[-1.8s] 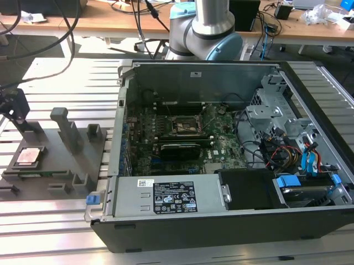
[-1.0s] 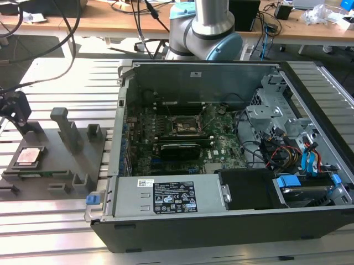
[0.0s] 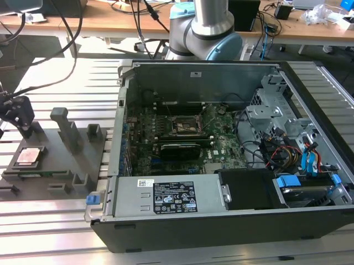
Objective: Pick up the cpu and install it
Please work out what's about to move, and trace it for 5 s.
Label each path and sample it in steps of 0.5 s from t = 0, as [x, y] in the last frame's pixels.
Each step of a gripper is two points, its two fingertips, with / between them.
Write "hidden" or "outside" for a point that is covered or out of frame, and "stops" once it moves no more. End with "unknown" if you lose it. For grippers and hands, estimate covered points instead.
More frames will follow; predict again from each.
gripper: [35, 145]/[11, 146] [36, 146]/[11, 147] [36, 147]/[12, 148] [37, 147]/[13, 148] [37, 148]/[13, 149] [38, 149]/[14, 150] [42, 153]/[18, 154] [42, 156]/[19, 158] [43, 157]/[20, 159] [44, 158]/[21, 160] [46, 160]/[23, 162]

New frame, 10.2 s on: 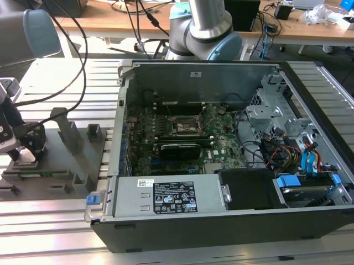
square silver CPU: [28, 156] [24, 153] [20, 150] [18, 147] [16, 145] [14, 143] [12, 140] [9, 137] [6, 133] [3, 130] [2, 128]
gripper: [44, 162]/[26, 163] [42, 159]/[23, 161] [41, 158]/[22, 159] [39, 156]/[20, 157] [38, 154]/[18, 155] [36, 152]/[16, 154] [34, 150]/[14, 151] [31, 146]/[11, 148] [29, 144]/[8, 145] [27, 141]/[6, 142] [25, 139]/[4, 140]

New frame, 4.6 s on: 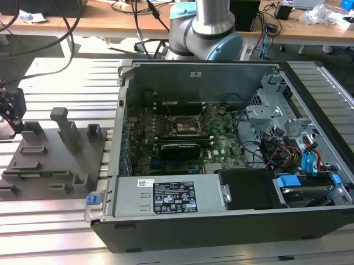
square silver CPU: [3, 130] [1, 127] [0, 125] [0, 123] [0, 121] [0, 119] [0, 117] hidden hidden hidden hidden
gripper: [27, 141]/[5, 142] [25, 139]/[3, 140] [23, 137]/[1, 138] [22, 135]/outside [21, 134]/outside [19, 132]/outside [17, 130]/outside [15, 127]/outside [11, 122]/outside [8, 118]/outside [3, 113]/outside

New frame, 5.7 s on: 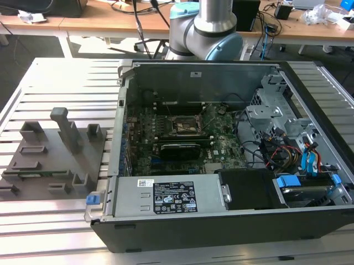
square silver CPU: hidden hidden hidden hidden hidden hidden hidden hidden [8, 76] [15, 76] [24, 76]
gripper: outside outside outside outside [6, 96]/outside [12, 96]/outside [19, 96]/outside [27, 96]/[1, 97] [34, 96]/[9, 97] [40, 96]/[14, 97] [48, 96]/[23, 97]

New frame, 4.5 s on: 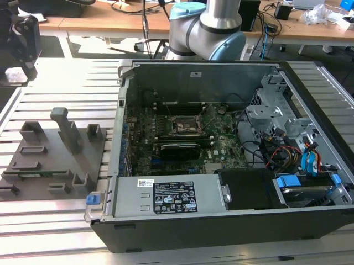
square silver CPU: [15, 76] [24, 76] [33, 76] [44, 76] [56, 76] [67, 76] [74, 76] [84, 76] [93, 76] [100, 76] [110, 76]
gripper: [40, 96]/[14, 97] [48, 96]/[23, 97] [56, 96]/[31, 97] [67, 95]/[42, 96] [77, 95]/[52, 96] [87, 95]/[63, 96] [94, 95]/[70, 96] [103, 95]/[79, 96] [110, 95]/[86, 96] [117, 94]/[94, 95] [126, 94]/[102, 95]

